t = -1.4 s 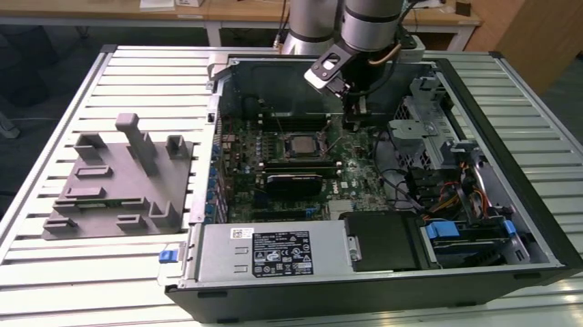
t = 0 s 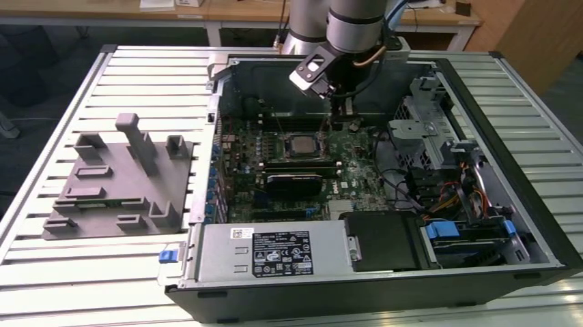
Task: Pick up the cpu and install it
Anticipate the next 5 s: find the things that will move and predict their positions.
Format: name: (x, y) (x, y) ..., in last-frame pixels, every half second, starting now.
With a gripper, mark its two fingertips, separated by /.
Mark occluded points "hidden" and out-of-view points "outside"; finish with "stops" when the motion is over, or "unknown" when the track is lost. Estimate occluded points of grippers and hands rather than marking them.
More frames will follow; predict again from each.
metal CPU socket lever: (330, 144) (328, 143) (327, 143) (326, 143) (324, 143) (322, 143) (321, 143) (319, 143) (316, 143) (313, 145) (310, 147)
gripper: (334, 133)/(334, 132) (332, 133)/(332, 133) (330, 135)/(330, 134) (328, 136)/(328, 135) (325, 136)/(325, 136) (321, 137)/(321, 137) (318, 137)/(318, 137) (315, 138)/(315, 137) (309, 139)/(309, 139) (302, 142)/(302, 142) (297, 143)/(297, 143)

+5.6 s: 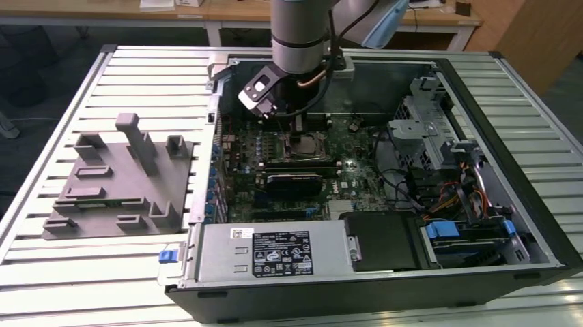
gripper: (294, 145)/(294, 145) (293, 147)/(293, 147) (293, 149)/(293, 149) (293, 150)/(293, 149) (293, 149)/(293, 149) (293, 147)/(293, 146) (295, 146)/(295, 146) (299, 146)/(299, 146) (304, 146)/(304, 146) (307, 146)/(307, 146) (310, 146)/(310, 146)

